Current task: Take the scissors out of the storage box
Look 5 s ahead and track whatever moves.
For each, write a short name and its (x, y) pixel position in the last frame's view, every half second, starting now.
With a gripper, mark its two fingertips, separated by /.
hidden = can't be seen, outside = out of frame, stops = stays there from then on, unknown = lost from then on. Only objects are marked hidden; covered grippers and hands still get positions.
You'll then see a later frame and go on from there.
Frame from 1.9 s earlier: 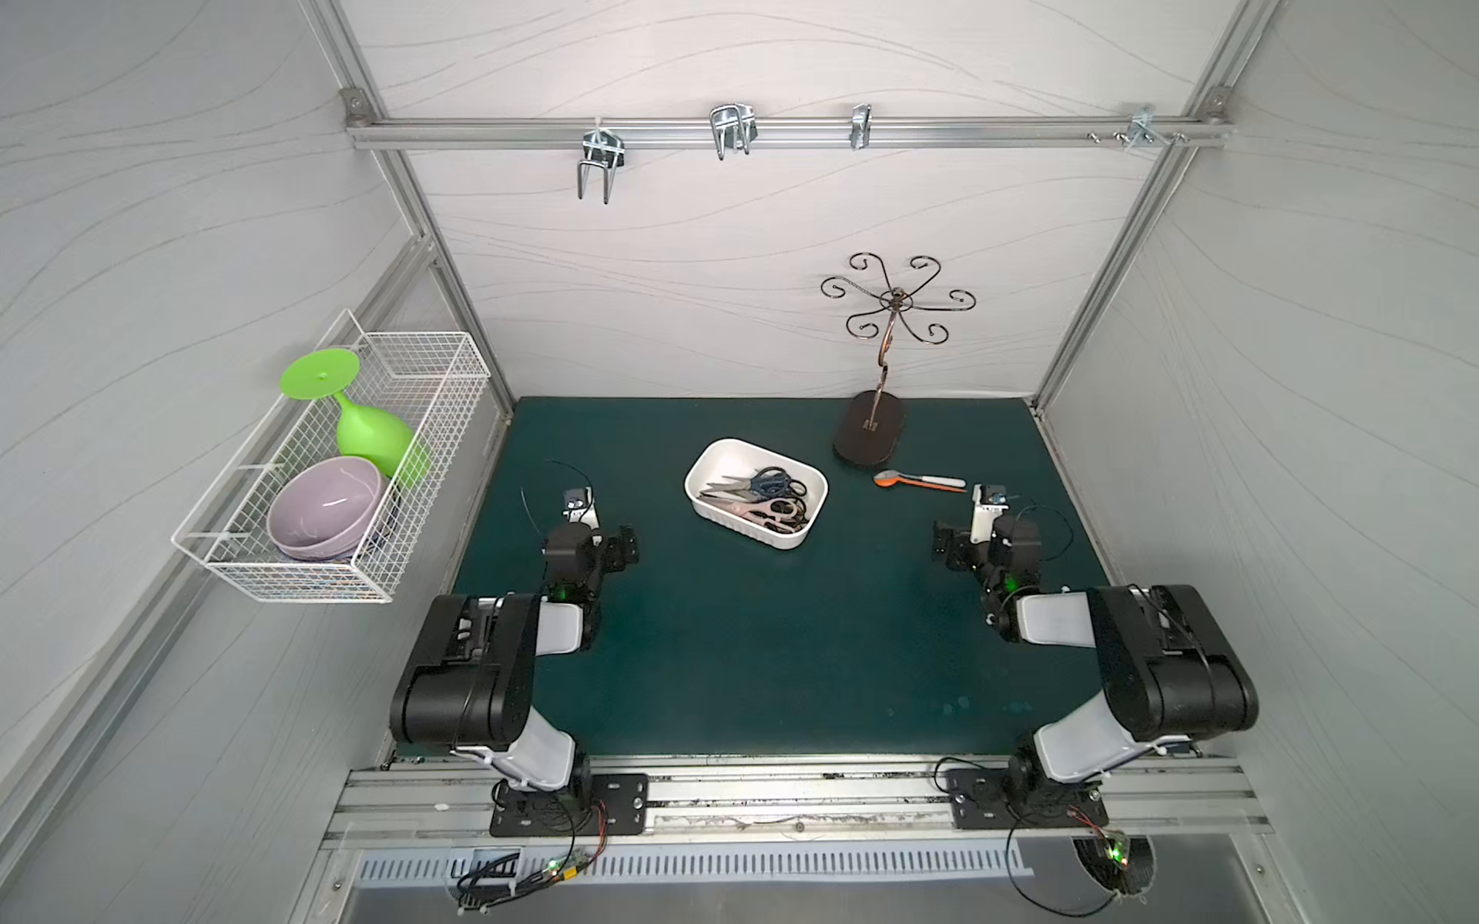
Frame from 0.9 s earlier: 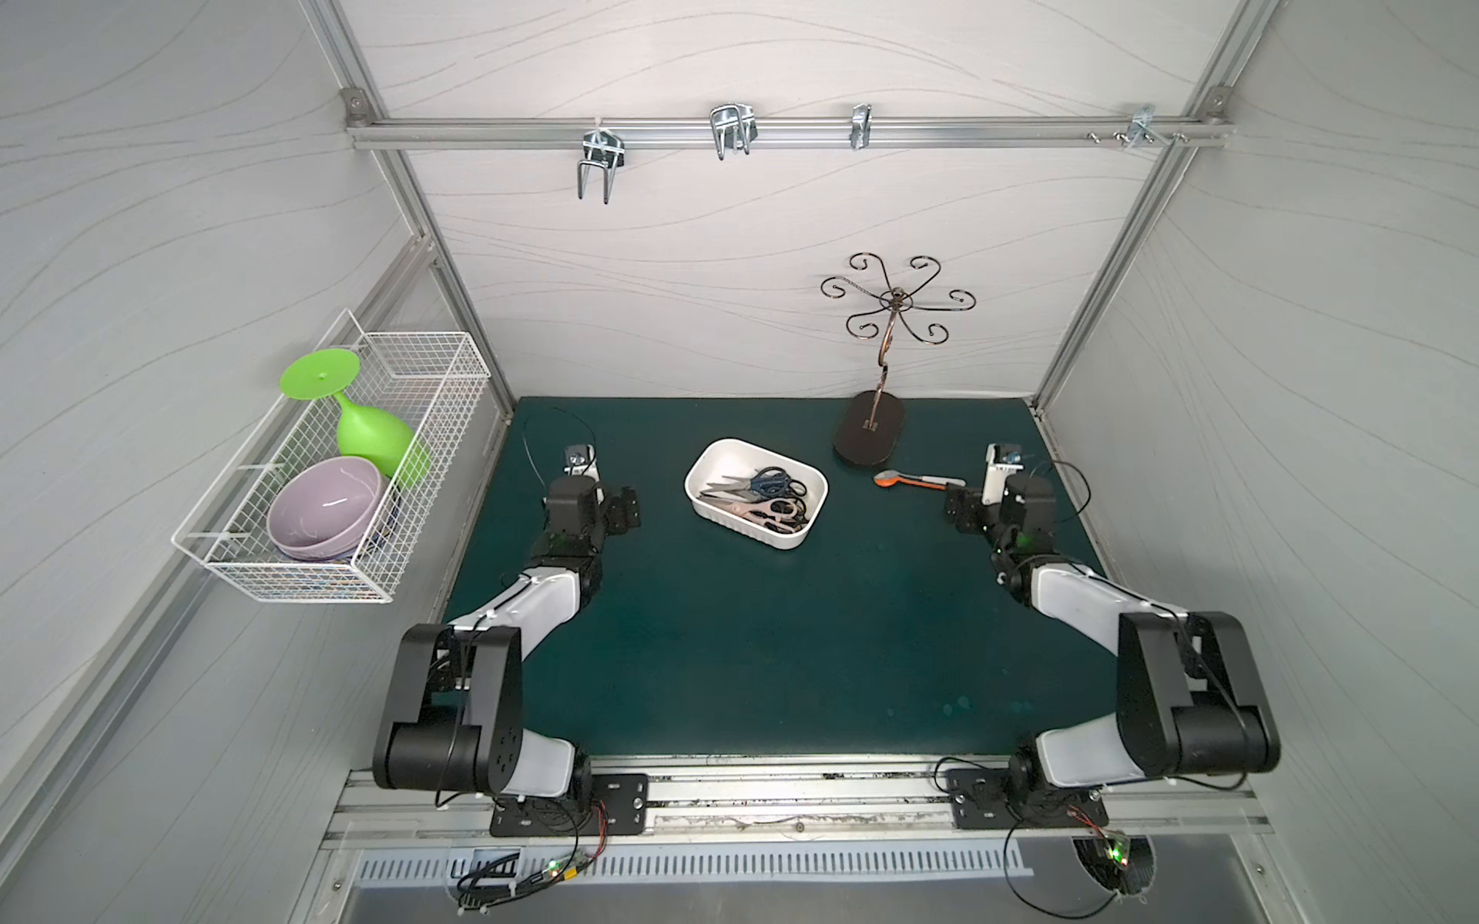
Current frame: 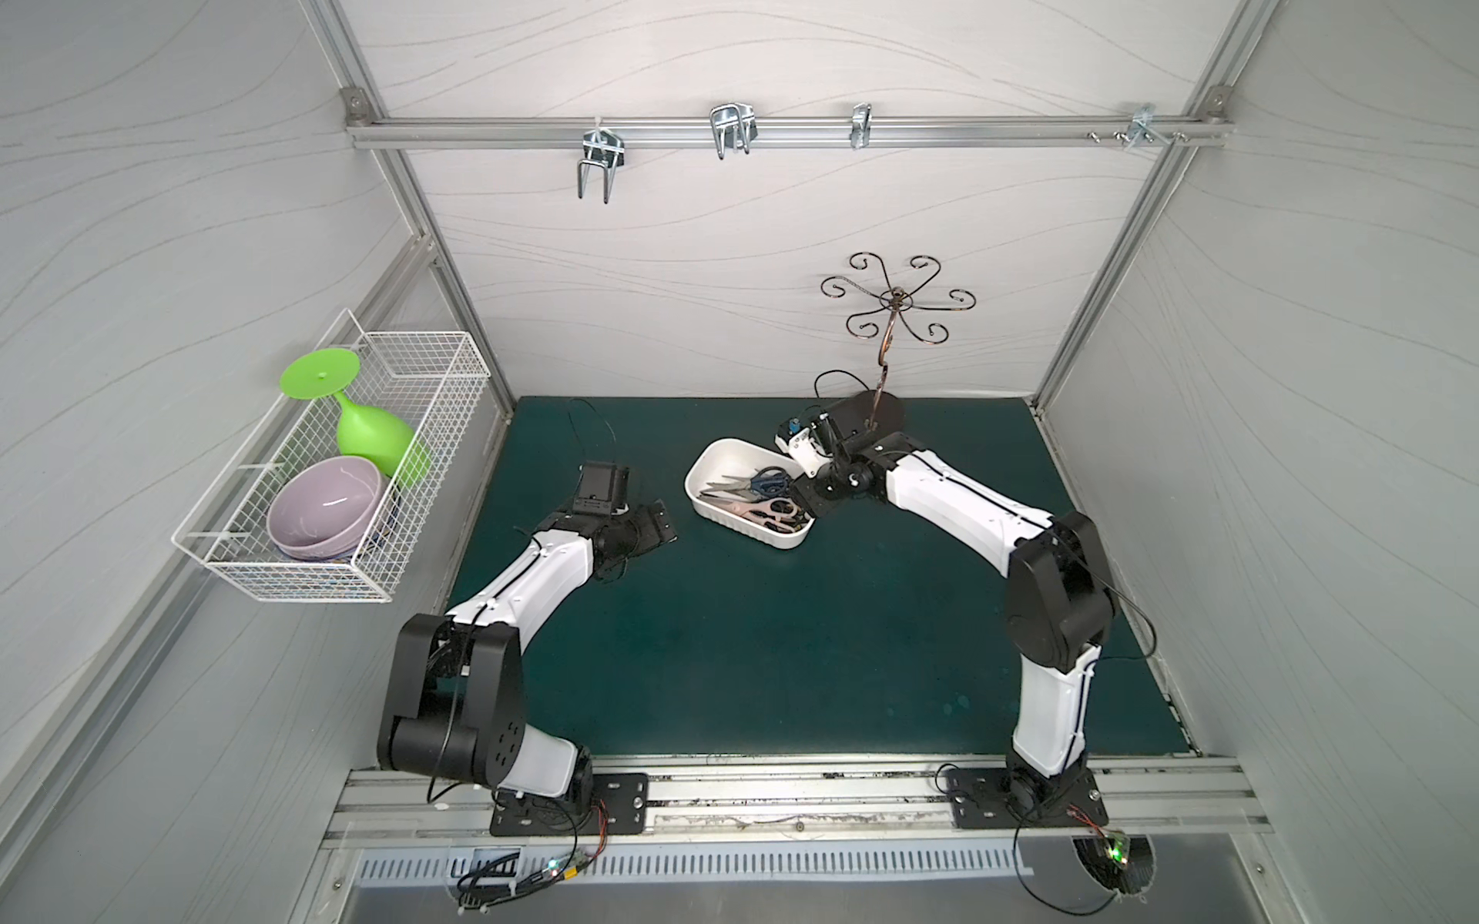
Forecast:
pink scissors: (753, 508) (753, 508) (753, 508) (752, 505) (749, 498) (787, 457) (854, 476) (914, 517) (917, 529) stops
right gripper: (809, 508)/(795, 485) (786, 522)/(770, 501) (784, 526)/(770, 509) (780, 524)/(771, 512) (780, 513)/(774, 504) (823, 481)/(816, 472) (882, 504)/(876, 492) (934, 545)/(931, 533) (934, 554)/(931, 543) (931, 564)/(927, 550) (940, 550)/(934, 529)

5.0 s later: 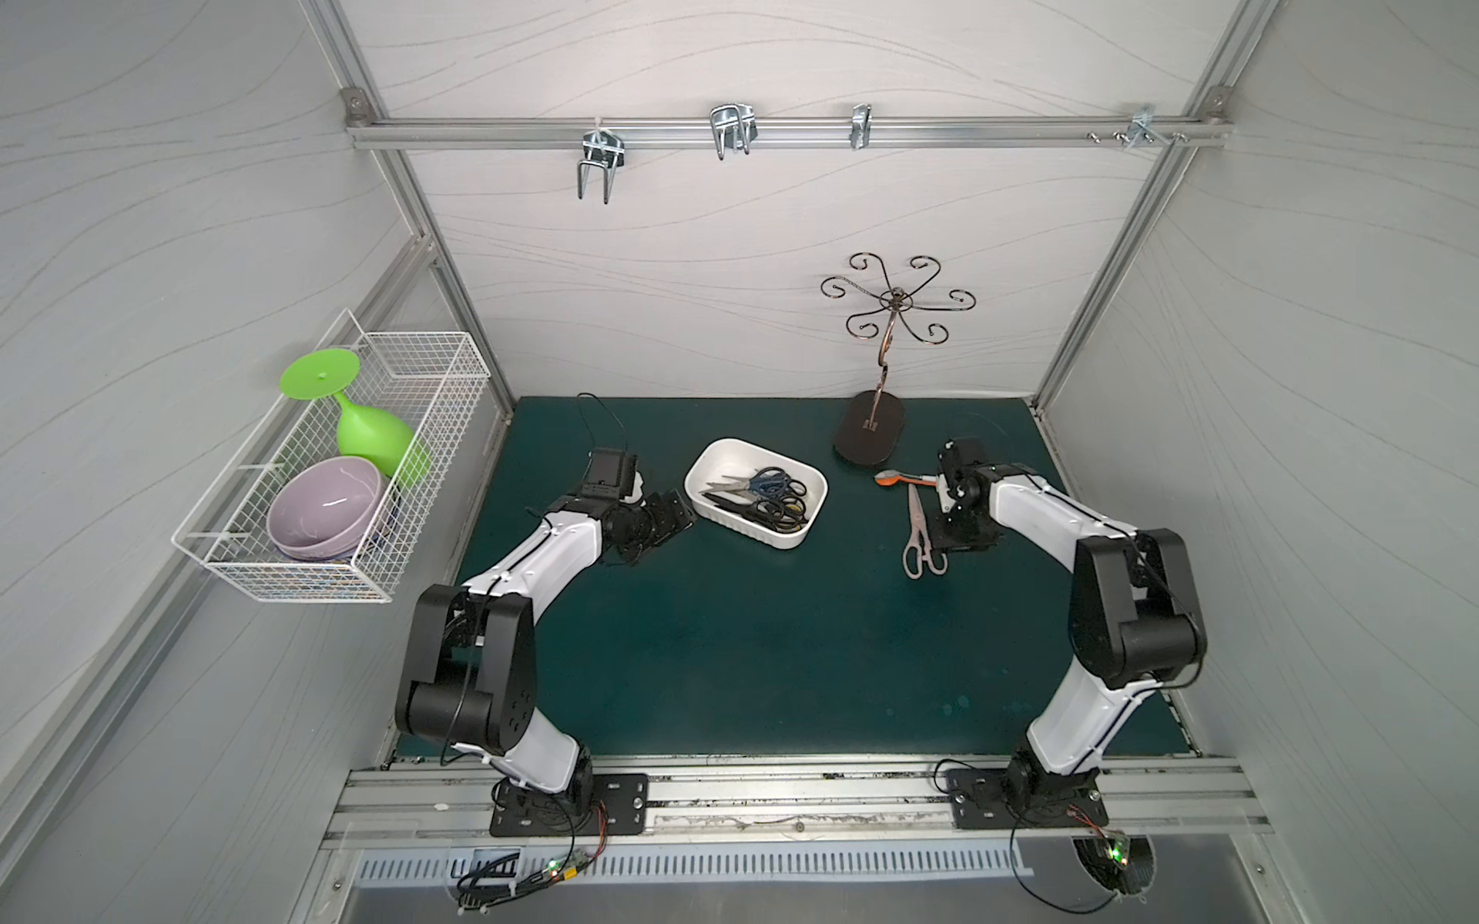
white storage box: (756, 492) (753, 499) (750, 506) (746, 513) (746, 514) (744, 516) (738, 517) (716, 543) (710, 559) stops
black scissors: (751, 513) (746, 518) (742, 524) (737, 529) (737, 530) (735, 532) (729, 535) (707, 559) (702, 574) stops
blue-handled scissors: (758, 483) (756, 490) (755, 498) (753, 506) (753, 507) (752, 509) (747, 510) (728, 536) (723, 552) stops
black scissors: (756, 515) (753, 522) (750, 529) (746, 536) (746, 537) (744, 539) (738, 541) (716, 568) (710, 585) stops
yellow-handled scissors: (756, 501) (753, 509) (751, 517) (749, 524) (749, 527) (746, 529) (741, 531) (719, 557) (714, 573) stops
black-handled steel scissors: (772, 487) hidden hidden hidden hidden hidden hidden hidden (735, 561) stops
left gripper: (679, 494)/(696, 522) (659, 499)/(676, 525) (639, 504)/(657, 528) (619, 508)/(638, 531) stops
right gripper: (940, 550)/(934, 529) (873, 552)/(862, 531) (805, 554)/(790, 534) (737, 557)/(719, 536) (733, 554)/(714, 532) (728, 556)/(710, 533) (724, 565)/(705, 544) (698, 596)/(679, 571) (691, 603)/(673, 577) (723, 555)/(707, 529) (710, 587)/(692, 565)

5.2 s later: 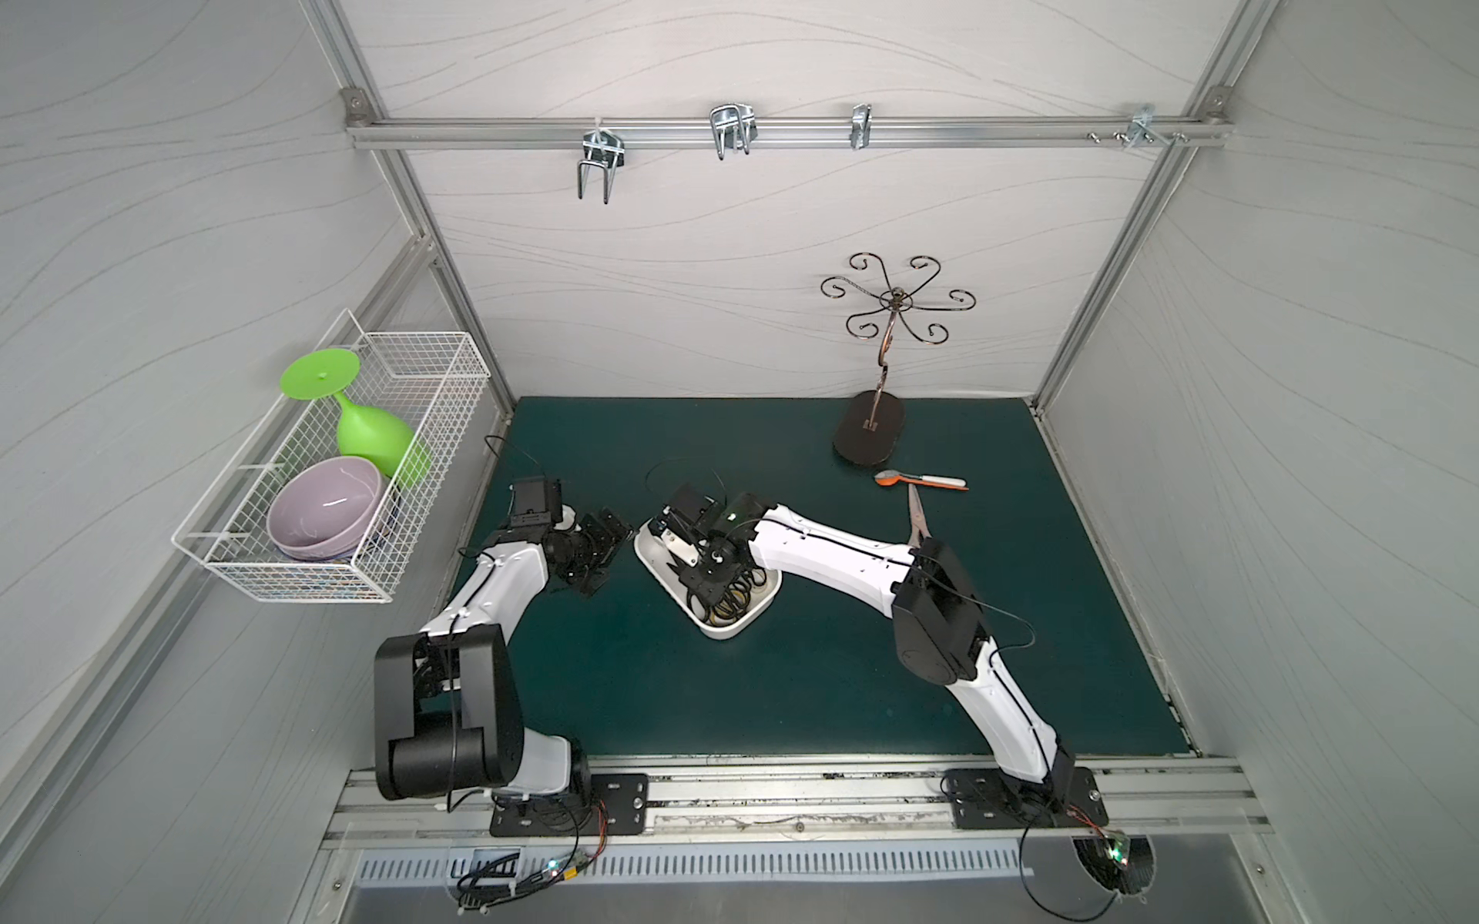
black scissors: (700, 580) (700, 580) (700, 580) (702, 578) (713, 566) (729, 546) (746, 529) (803, 516) (846, 531) (854, 541) (853, 547)
left gripper: (610, 511)/(629, 531) (610, 511)/(629, 531) (610, 511)/(629, 531) (610, 511)/(629, 531) (611, 511)/(629, 531) (613, 511)/(631, 531) (615, 511)/(633, 531) (632, 496)/(648, 521) (650, 493)/(667, 518) stops
right gripper: (705, 601)/(686, 580) (709, 601)/(691, 582) (712, 603)/(696, 589) (712, 596)/(702, 587) (724, 585)/(715, 576) (742, 567)/(733, 555) (765, 547)/(756, 536) (818, 535)/(812, 523) (860, 551)/(856, 540) (868, 560)/(862, 549) (867, 565)/(859, 553)

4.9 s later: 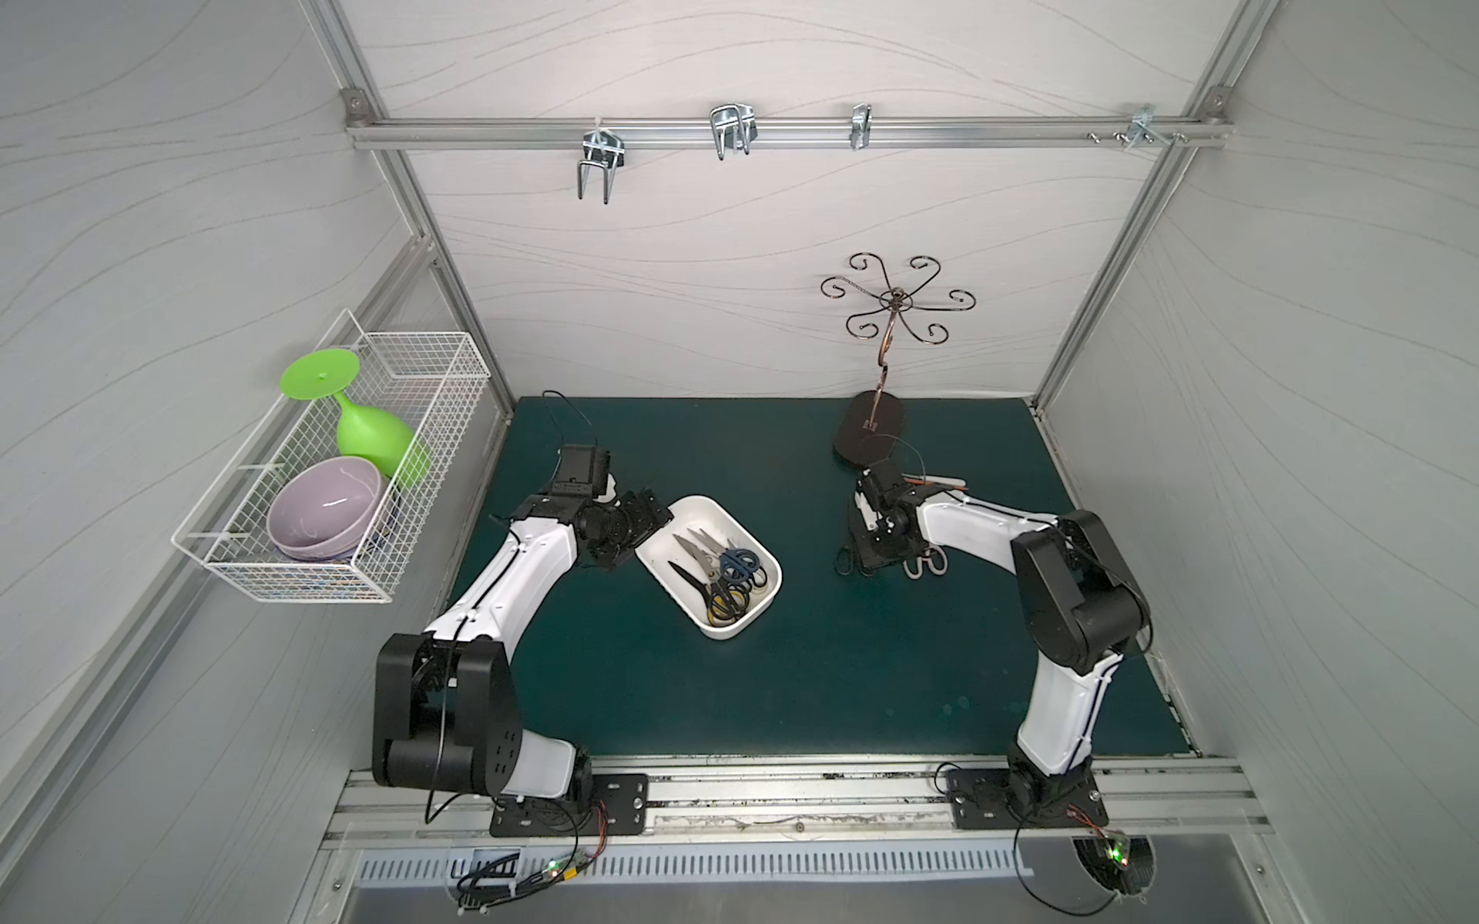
blue-handled scissors: (726, 557) (726, 557) (726, 557) (726, 557) (726, 557) (726, 557) (726, 557) (725, 556) (723, 552) (721, 533) (738, 517)
left gripper: (654, 492)/(670, 517) (654, 494)/(670, 520) (654, 497)/(670, 522) (613, 514)/(630, 535) (614, 527)/(628, 548) (612, 529)/(626, 550) (612, 529)/(627, 549) (612, 526)/(628, 547) (610, 522)/(626, 543) (601, 509)/(620, 530) (603, 510)/(621, 531)
right gripper: (867, 566)/(860, 554) (867, 560)/(857, 545) (867, 554)/(855, 536) (798, 551)/(784, 528) (735, 569)/(719, 546) (728, 582)/(712, 561) (727, 588)/(713, 569) (726, 581)/(717, 569) (728, 575)/(719, 564) (732, 554)/(725, 542) (749, 541)/(742, 529)

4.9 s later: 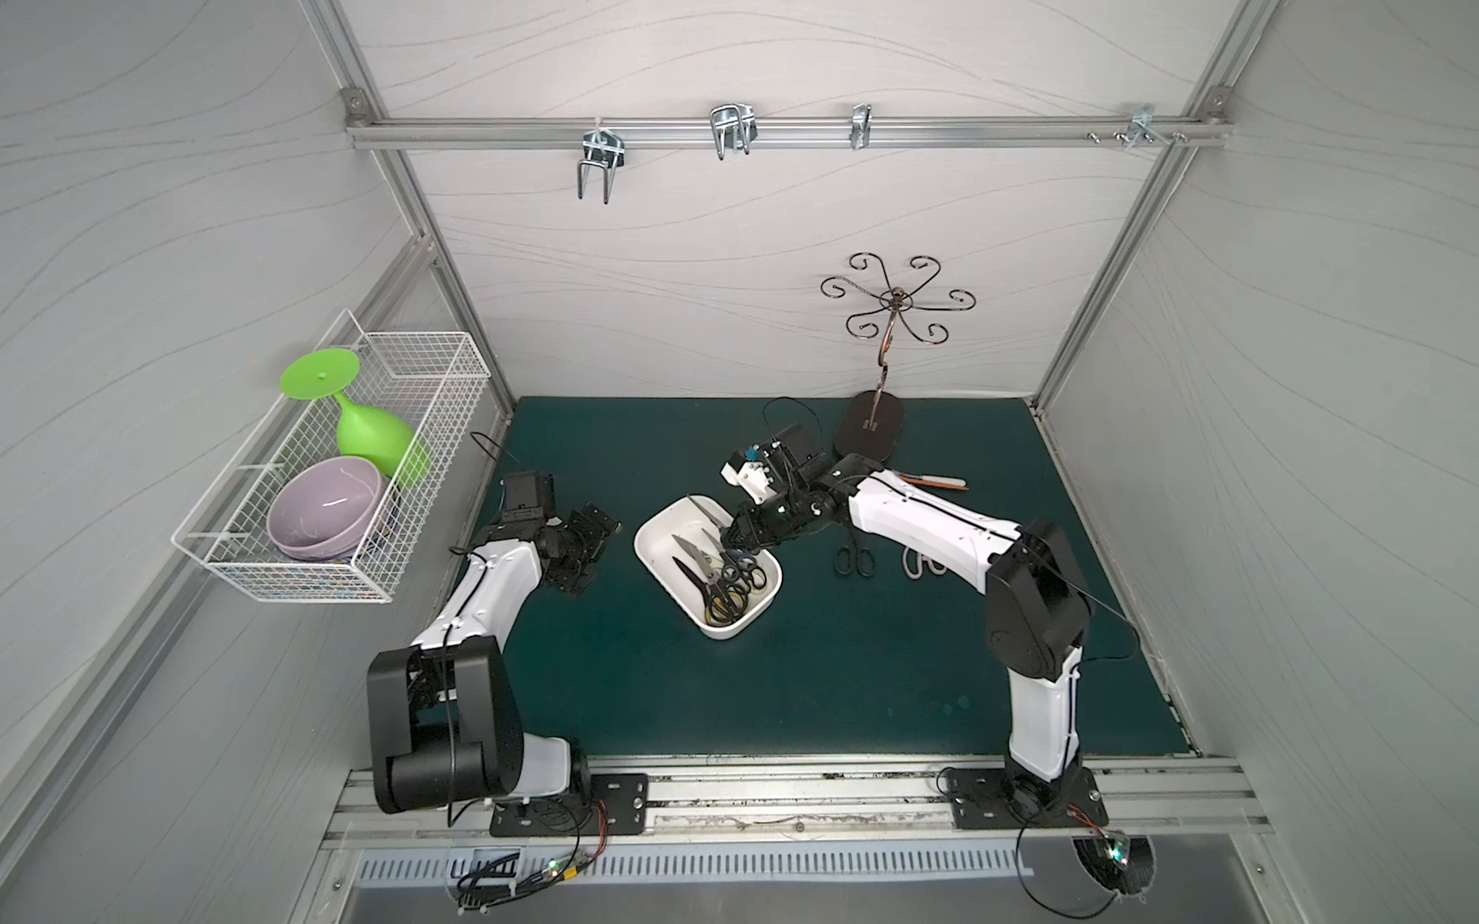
white storage box: (707, 566) (707, 566) (707, 566) (707, 566) (707, 566) (705, 566) (705, 566) (687, 573) (669, 577) stops
blue-handled scissors: (728, 524) (779, 487) (800, 497) (796, 516) (796, 532) stops
black scissors: (707, 591) (707, 591) (707, 591) (707, 591) (707, 591) (705, 591) (705, 591) (682, 600) (660, 603) stops
yellow-handled scissors: (712, 580) (712, 580) (712, 580) (712, 580) (712, 580) (710, 580) (709, 580) (689, 587) (667, 593) stops
black-handled steel scissors: (735, 561) (735, 561) (735, 561) (735, 561) (735, 561) (733, 561) (733, 561) (713, 575) (694, 583) stops
left gripper: (601, 508)/(619, 529) (612, 517)/(629, 538) (633, 527)/(647, 550) (633, 522)/(647, 546) (633, 519)/(647, 545) (633, 516)/(647, 542) (633, 515)/(647, 541) (623, 510)/(638, 535) (628, 523)/(641, 555) (662, 567)/(652, 602) (678, 589)/(647, 614)
right gripper: (739, 547)/(733, 536) (788, 517)/(781, 504) (800, 529)/(793, 517) (793, 545)/(786, 534) (786, 560)/(778, 547) (786, 562)/(775, 546) (784, 557)/(771, 538) (756, 575)/(742, 553) (752, 580)/(740, 555) (787, 558)/(775, 534) (808, 554)/(796, 531)

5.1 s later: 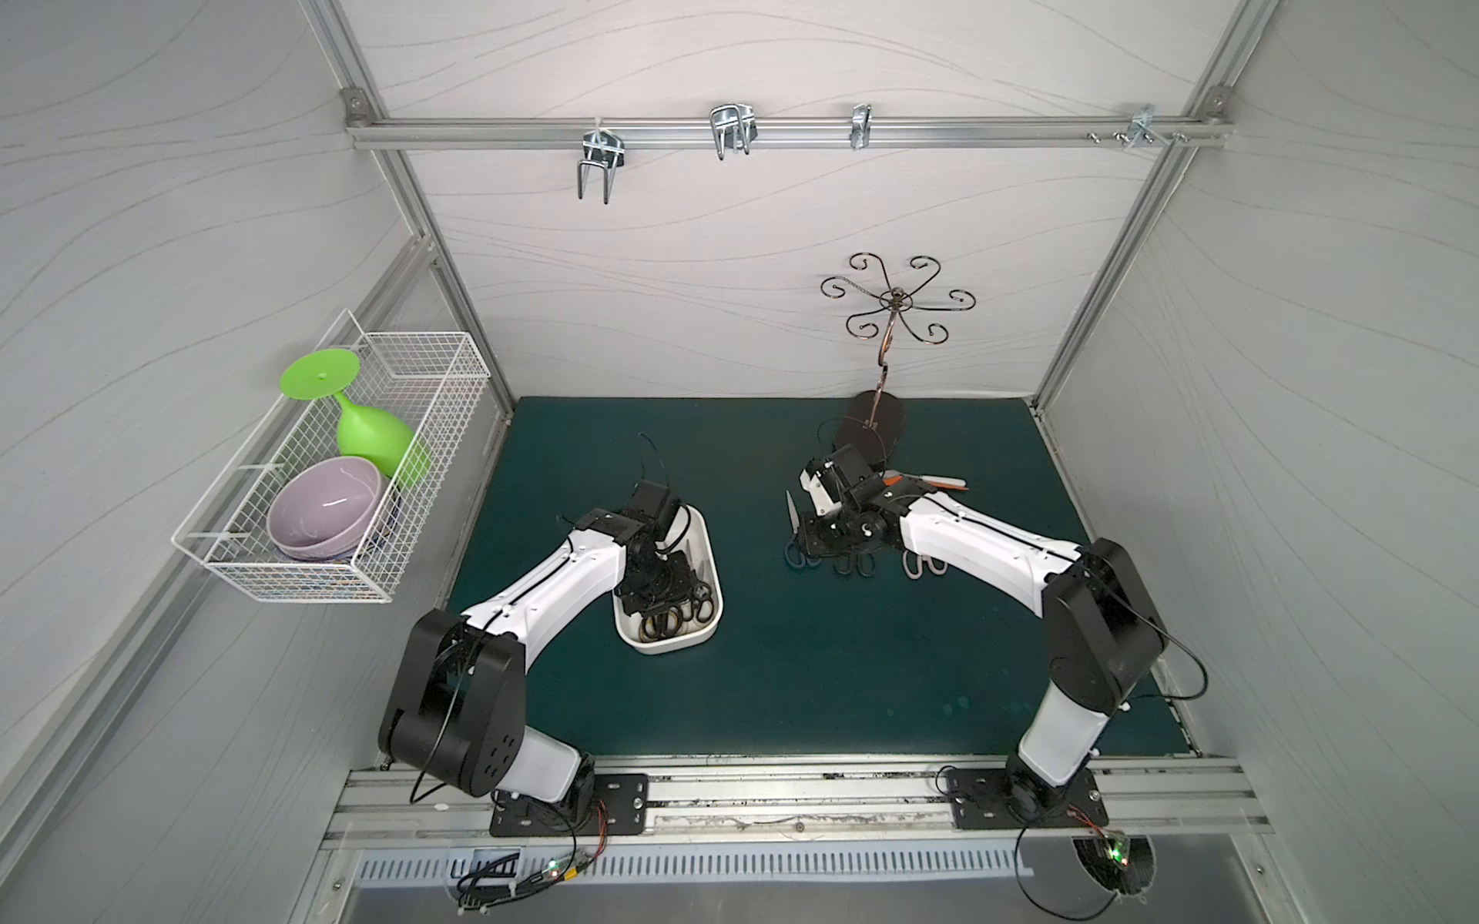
black scissors: (656, 603) (656, 603) (656, 599) (655, 591) (652, 575) (671, 541) (726, 530) (743, 538) stops
left gripper: (679, 591)/(645, 614) (673, 607)/(650, 619) (667, 609)/(653, 616) (664, 602)/(651, 607) (661, 587)/(647, 591) (680, 554)/(667, 557) (738, 543)/(724, 546) (753, 550)/(739, 552) (756, 554)/(742, 557) (763, 552)/(737, 552) (770, 534)/(739, 536)
right gripper: (811, 554)/(800, 531) (811, 557)/(800, 534) (811, 557)/(800, 534) (811, 557)/(800, 534) (813, 557)/(802, 534) (850, 544)/(841, 518) (872, 549)/(865, 522) stops

